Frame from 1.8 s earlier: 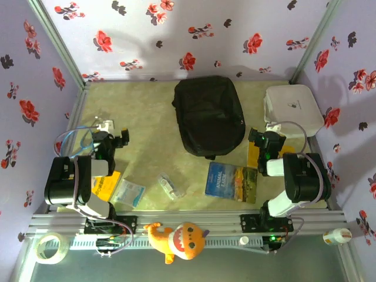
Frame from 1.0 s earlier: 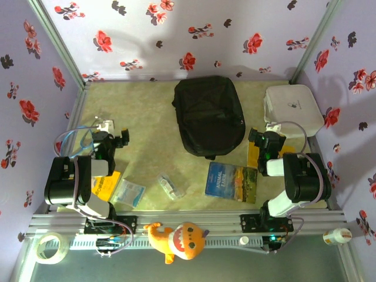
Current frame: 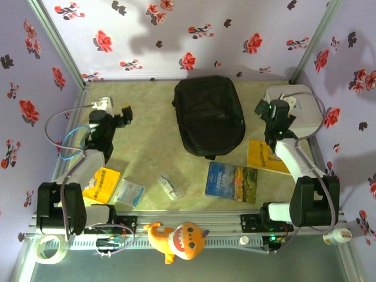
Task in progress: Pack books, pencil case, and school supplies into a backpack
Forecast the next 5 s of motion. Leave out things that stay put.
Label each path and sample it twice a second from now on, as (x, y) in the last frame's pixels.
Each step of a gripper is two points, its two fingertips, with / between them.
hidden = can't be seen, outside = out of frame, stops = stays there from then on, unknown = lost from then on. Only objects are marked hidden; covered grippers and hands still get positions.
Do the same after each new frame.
black backpack: (209, 116) (206, 115) (200, 114) (186, 107) stops
left gripper: (128, 107)/(102, 109) (148, 110)/(126, 109) (166, 112)/(148, 109) (173, 112)/(159, 107) (184, 117)/(173, 112) (195, 123)/(188, 117) (203, 126)/(197, 120) (204, 125)/(199, 120) stops
right gripper: (260, 102)/(291, 117) (236, 113)/(252, 122) (210, 123)/(216, 128) (187, 126)/(193, 131) (196, 127)/(200, 131) (204, 127)/(207, 130) stops

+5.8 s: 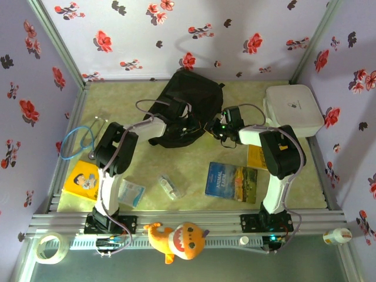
left gripper: (201, 127)/(200, 123) (203, 126)/(201, 123) (200, 127)/(199, 124) (193, 132)/(193, 129) (186, 135)/(186, 132) (185, 135)/(185, 132) (182, 136)/(182, 133) (175, 137)/(175, 134) (169, 139)/(169, 136) (173, 144)/(174, 141) (183, 147)/(184, 144)
right gripper: (204, 126)/(205, 129) (204, 126)/(205, 129) (203, 126)/(205, 129) (205, 126)/(206, 129) (207, 125)/(209, 130) (198, 127)/(204, 137) (195, 129)/(201, 140) (199, 130)/(203, 138) (202, 130)/(205, 135) (206, 125)/(207, 128) (205, 128)/(212, 137)

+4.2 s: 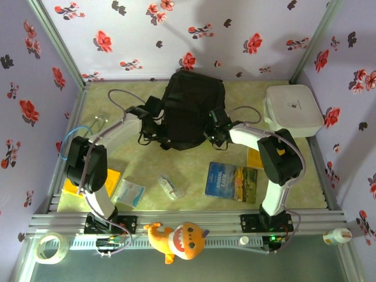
black backpack: (192, 109) (183, 113) (184, 114) (184, 114) (185, 114) (186, 114) (187, 112) (191, 113) stops
left gripper: (166, 139)/(166, 136) (178, 147)/(179, 145) (186, 146)/(187, 143) (183, 147)/(184, 145) (173, 146)/(174, 143) (167, 145)/(168, 142) (174, 144)/(176, 141) (190, 145)/(192, 142) (183, 145)/(184, 142) (177, 138)/(178, 135) (171, 132)/(172, 129)
right gripper: (204, 130)/(206, 134) (207, 121)/(209, 124) (204, 132)/(214, 146) (200, 138)/(205, 146) (204, 137)/(207, 142) (208, 135)/(209, 138) (207, 132)/(212, 139) (201, 134)/(210, 149) (207, 140)/(210, 146) (206, 139)/(209, 145) (204, 138)/(207, 143)

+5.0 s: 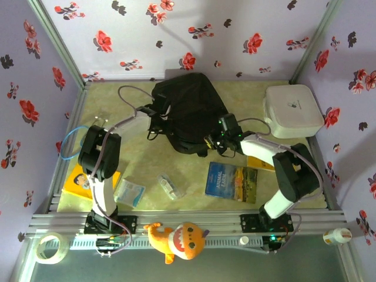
black backpack: (190, 112) (180, 109) stops
blue Animal Farm book: (231, 182) (231, 182) (231, 182) (231, 182) (233, 177) (232, 170) (228, 164) (224, 158) stops
left gripper: (171, 132)/(172, 129) (158, 123)/(158, 120) (149, 112)/(146, 103) (141, 107)/(130, 103) (139, 105)/(124, 102) (153, 107)/(139, 104) (174, 115)/(161, 110) (194, 124)/(182, 117) (203, 132)/(192, 128) (208, 141)/(198, 141) (213, 149)/(204, 153)
right gripper: (204, 138)/(207, 143) (187, 134)/(192, 142) (201, 134)/(210, 141) (205, 154)/(215, 159) (212, 158)/(220, 161) (219, 150)/(227, 155) (220, 147)/(228, 152) (217, 145)/(225, 152) (218, 146)/(226, 152) (221, 148)/(228, 153) (223, 149)/(230, 154)

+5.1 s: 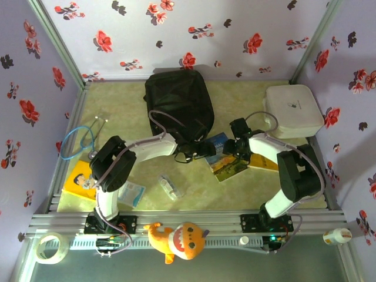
blue Animal Farm book: (222, 157) (220, 159) (219, 161) (224, 161) (227, 161) (210, 138) (194, 110) (191, 96) (196, 99) (207, 107) (218, 114)
left gripper: (214, 151)/(206, 155) (213, 152)/(204, 159) (214, 153)/(204, 161) (217, 152)/(210, 158) (218, 152)/(214, 155) (200, 132)/(198, 135) (183, 108)/(181, 111) (178, 98)/(176, 101) (181, 102)/(178, 104) (183, 113)/(179, 113) (186, 124)/(179, 121)
right gripper: (224, 150)/(230, 155) (225, 155)/(230, 159) (226, 158)/(231, 162) (229, 162)/(234, 166) (230, 164)/(235, 168) (223, 146)/(230, 153) (214, 119)/(219, 132) (206, 102)/(207, 120) (205, 104)/(205, 120) (214, 112)/(215, 123) (223, 121)/(225, 126)

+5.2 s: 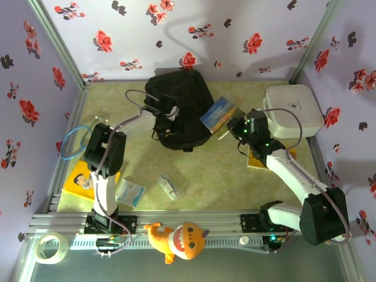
black backpack: (180, 109) (183, 112) (186, 115) (186, 115) (186, 115) (187, 115) (188, 115) (190, 115) stops
blue Animal Farm book: (223, 118) (233, 118) (243, 119) (241, 120) (240, 120) (247, 118) (241, 121) (227, 128) (211, 124) (193, 117) (183, 110)
left gripper: (187, 129)/(180, 124) (193, 139)/(187, 138) (199, 149)/(193, 152) (201, 145)/(197, 150) (200, 145)/(198, 147) (195, 131)/(193, 133) (186, 112)/(184, 115) (190, 109)/(188, 112) stops
right gripper: (227, 124)/(229, 127) (235, 125)/(237, 129) (244, 126)/(246, 130) (243, 127)/(244, 131) (242, 127)/(244, 131) (248, 127)/(250, 131) (246, 129)/(247, 133) (236, 132)/(237, 136) (222, 128)/(224, 131) (205, 120)/(207, 124) (199, 115)/(200, 119)

